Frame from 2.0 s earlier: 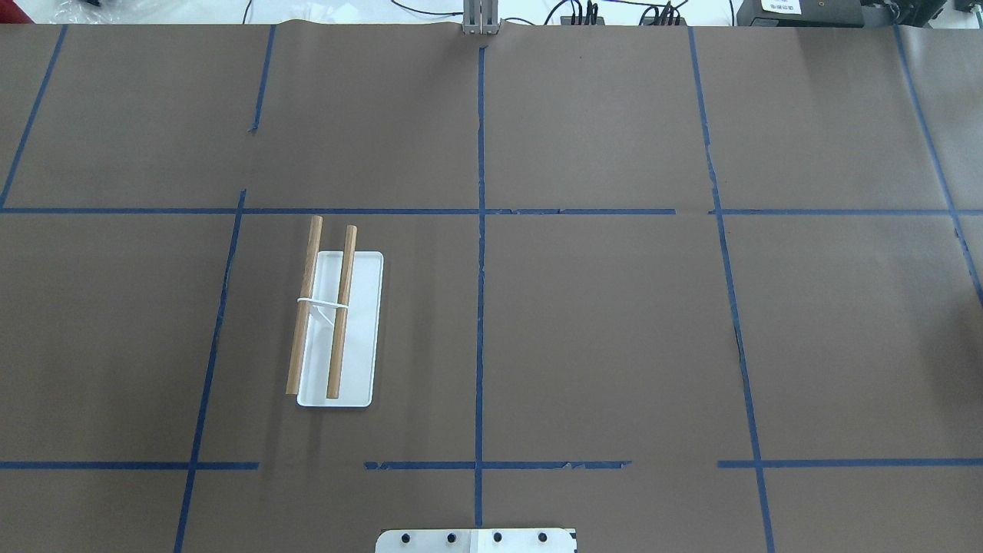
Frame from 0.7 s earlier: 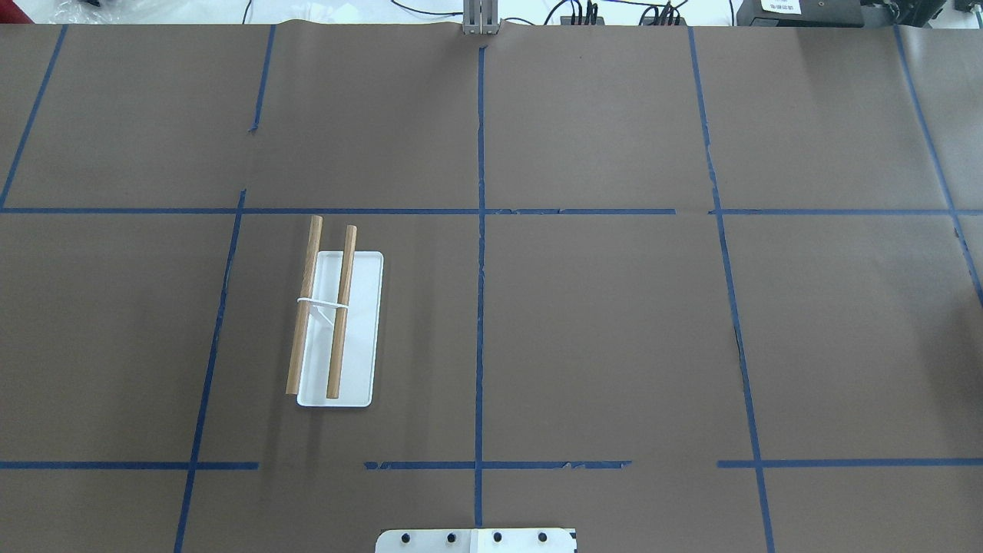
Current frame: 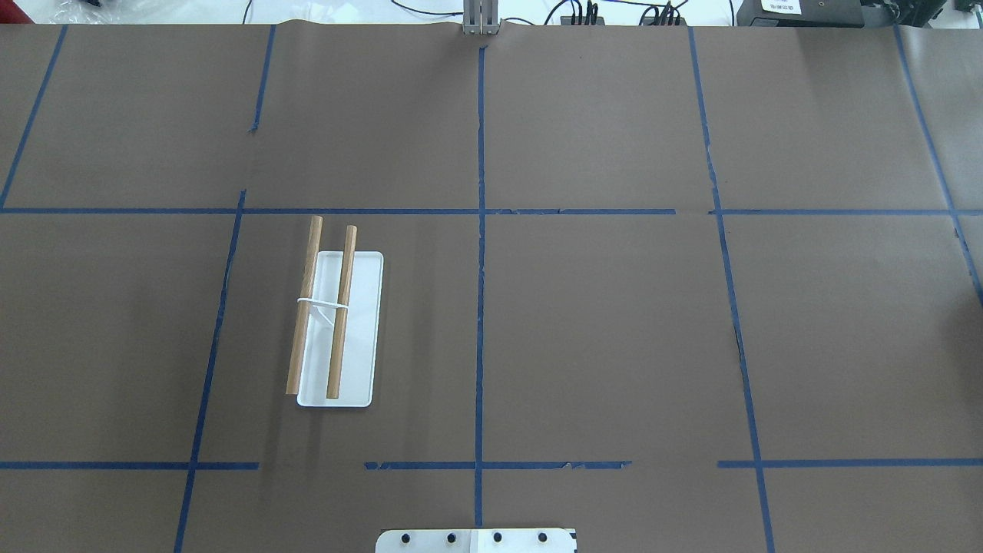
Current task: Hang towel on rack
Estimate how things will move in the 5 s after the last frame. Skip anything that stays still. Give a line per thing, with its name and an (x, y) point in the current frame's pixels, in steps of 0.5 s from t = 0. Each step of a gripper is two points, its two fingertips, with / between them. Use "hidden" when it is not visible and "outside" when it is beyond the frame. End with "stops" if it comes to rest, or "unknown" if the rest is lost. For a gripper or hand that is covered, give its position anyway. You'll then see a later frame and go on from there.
purple towel: hidden hidden (978, 263) (966, 246) (863, 160) (759, 168) (660, 192) (562, 216) (530, 221) (518, 223) (515, 227)
robot's left gripper: outside outside outside outside outside/(6, 142) (105, 112)/(150, 117) (260, 144)/(309, 119) (378, 190)/(426, 149) (422, 221)/(467, 172) (442, 236)/(483, 191) (454, 232)/(485, 198)
robot's right gripper: outside outside outside outside (897, 137)/(898, 135) (762, 121)/(763, 120) (659, 151)/(660, 149) (571, 193)/(573, 192) (530, 203)/(532, 202) (524, 202)/(526, 201) (515, 207)/(517, 206)

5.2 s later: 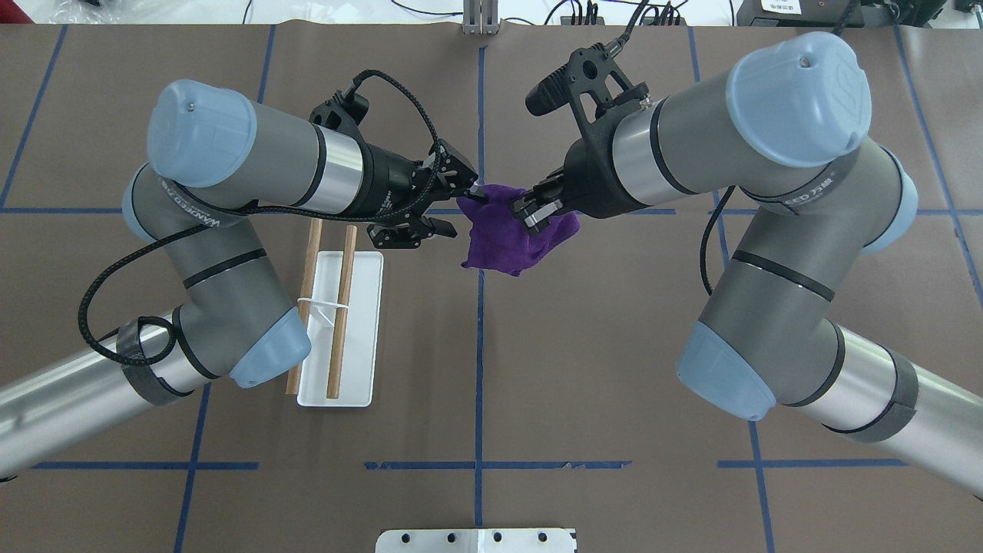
purple towel: (513, 229) (511, 238) (508, 253) (473, 271) (428, 286) (376, 278) (327, 270) (320, 272) (334, 274) (342, 275) (344, 275)
robot's left gripper: (459, 228)/(483, 203) (470, 217)/(472, 215) (468, 213)/(468, 212) (455, 217)/(456, 216) (397, 230)/(398, 229) (290, 228)/(291, 227) (237, 255)/(238, 255) (224, 262)/(225, 262) (195, 259)/(221, 257) (84, 239)/(129, 251) outside
robot's right gripper: (511, 212)/(513, 211) (508, 215)/(510, 214) (510, 220)/(517, 214) (522, 243)/(563, 215) (600, 229)/(655, 203) (727, 188)/(776, 154) (841, 174)/(880, 135) (890, 171)/(926, 130) (939, 172)/(975, 133) outside outside

